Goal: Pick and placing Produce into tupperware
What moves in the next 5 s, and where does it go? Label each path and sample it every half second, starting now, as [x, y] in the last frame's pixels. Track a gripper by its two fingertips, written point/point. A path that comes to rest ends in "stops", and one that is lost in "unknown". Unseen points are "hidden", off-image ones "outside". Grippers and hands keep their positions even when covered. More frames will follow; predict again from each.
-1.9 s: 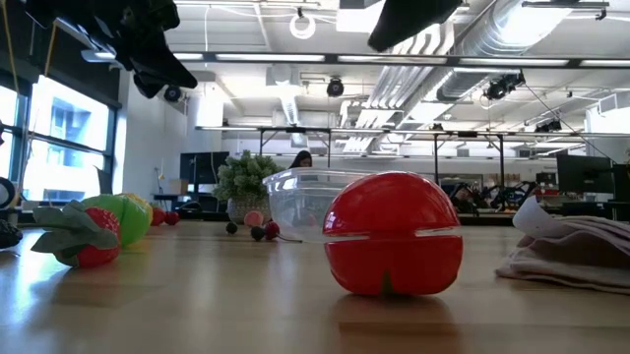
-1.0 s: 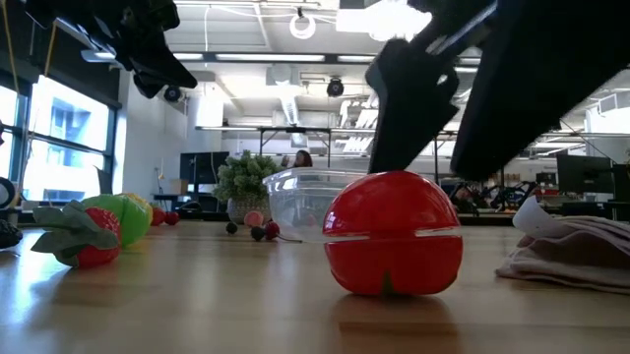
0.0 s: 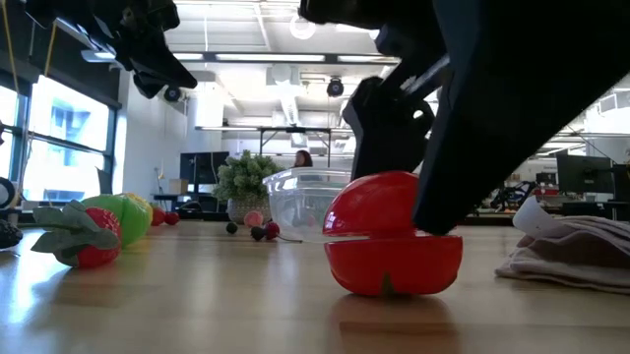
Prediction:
red toy apple: [393, 234] [393, 234] [371, 230] [363, 229] [360, 228] [351, 194] [331, 76] [313, 59] [316, 124] [323, 173] [328, 201]
robot's right gripper: [418, 219]/[354, 222] [422, 247]/[358, 241] [385, 249]/[350, 242] [374, 248]/[347, 240] [371, 247]/[346, 239] [361, 209]/[337, 209] [338, 92]/[324, 95] [312, 42]/[312, 54] [312, 132]/[316, 148] [316, 174]/[319, 185] [321, 208]/[322, 215]

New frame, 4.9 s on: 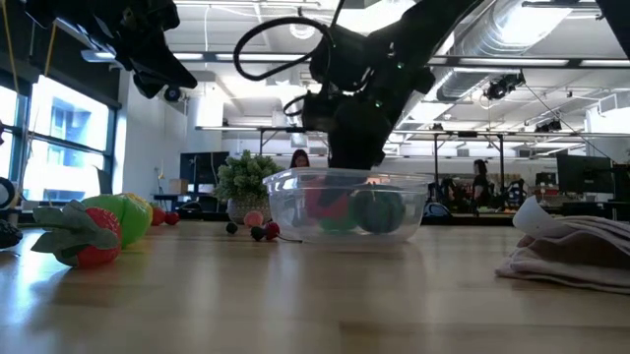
red toy apple: [328, 200] [329, 206] [324, 212] [324, 213] [330, 213] [336, 213] stops
clear plastic container: [348, 206] [348, 206] [348, 206] [349, 206] [357, 206] [364, 206] stops
dark green toy watermelon: [379, 209] [379, 209] [377, 209] [380, 209] [387, 209] [394, 209] [399, 209] [401, 209] stops
green toy lime: [341, 214] [341, 214] [345, 214] [348, 214] [354, 214] [360, 214] stops
robot's right gripper: [320, 205]/[322, 213] [324, 212]/[325, 216] [320, 211]/[323, 215] [331, 217]/[333, 220] [338, 223]/[343, 220] [338, 220]/[342, 217] [334, 192]/[340, 192] [326, 107]/[332, 109] [327, 110]/[328, 119] [336, 166]/[332, 171] [312, 190]/[308, 194]

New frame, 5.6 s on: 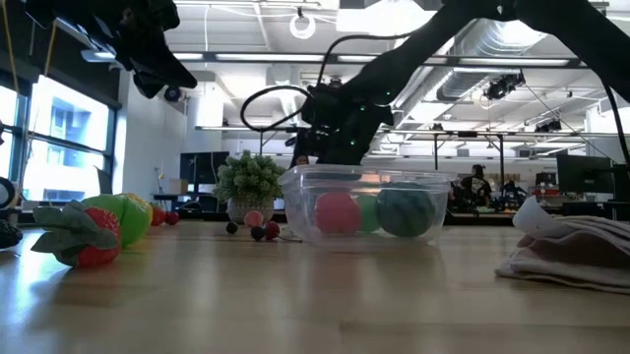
robot's right gripper: [310, 220]/[307, 221] [312, 225]/[309, 225] [310, 219]/[307, 219] [312, 216]/[309, 217] [311, 207]/[308, 209] [314, 212]/[311, 215] [314, 217]/[310, 219] [311, 219]/[308, 220] stops

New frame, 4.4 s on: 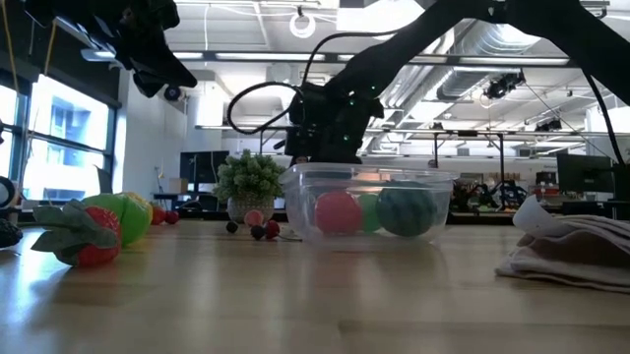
small leafy strawberry: [305, 217] [305, 217] [305, 217] [305, 217] [305, 217] [305, 217] [306, 214] [304, 193] [307, 158] [319, 126] [335, 140]
robot's right gripper: [310, 222]/[306, 223] [310, 223]/[306, 224] [309, 226]/[306, 226] [308, 226]/[306, 226] [307, 226]/[306, 226] [308, 225]/[307, 225] [308, 221]/[307, 221] [309, 196]/[308, 197] [312, 157]/[311, 159] [322, 122]/[321, 126] [347, 146]/[346, 149]

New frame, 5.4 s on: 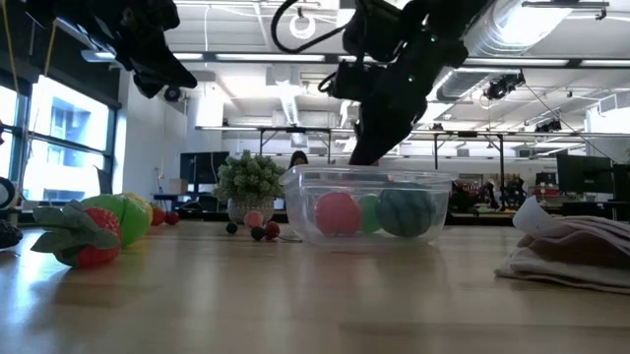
red toy apple: [338, 213] [338, 213] [338, 213] [338, 213] [340, 214] [341, 214] [350, 215] [359, 215] stops
clear plastic container: [368, 206] [368, 206] [368, 206] [368, 206] [371, 206] [373, 206] [377, 206] [383, 206] stops
dark green toy watermelon: [405, 209] [405, 209] [405, 209] [405, 209] [406, 209] [406, 209] [414, 209] [419, 210] stops
green toy lime: [364, 213] [364, 213] [364, 213] [364, 213] [366, 213] [367, 213] [372, 213] stops
small leafy strawberry: [349, 171] hidden hidden hidden hidden hidden hidden [345, 213] stops
robot's right gripper: [348, 176]/[347, 178] [339, 191]/[337, 192] [338, 189]/[336, 192] [326, 146]/[322, 152] [281, 124]/[277, 130] [252, 194]/[249, 183] [264, 207]/[260, 196] [287, 216]/[282, 207] [275, 213]/[271, 209] [267, 209]/[264, 206] [269, 216]/[265, 213]

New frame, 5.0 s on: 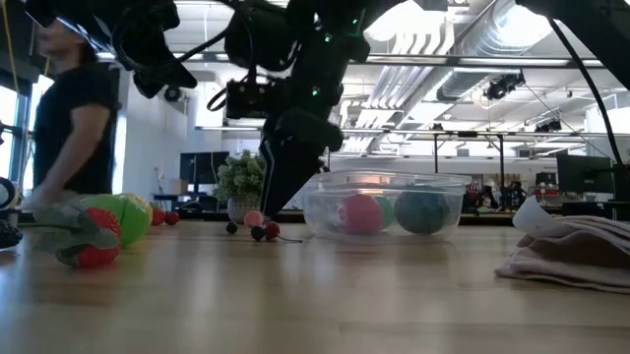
red cherry with stem: [272, 231] [272, 231] [274, 232] [275, 232] [275, 232] [273, 224] [265, 180] [280, 119] [309, 106] [338, 117] [361, 125]
robot's right gripper: [269, 216]/[265, 213] [270, 226]/[266, 223] [276, 235]/[273, 233] [273, 237]/[270, 234] [275, 237]/[273, 235] [274, 235]/[273, 234] [267, 182]/[266, 180] [280, 123]/[280, 124] [311, 110]/[310, 111] [311, 121]/[311, 122] [368, 141]/[368, 143]

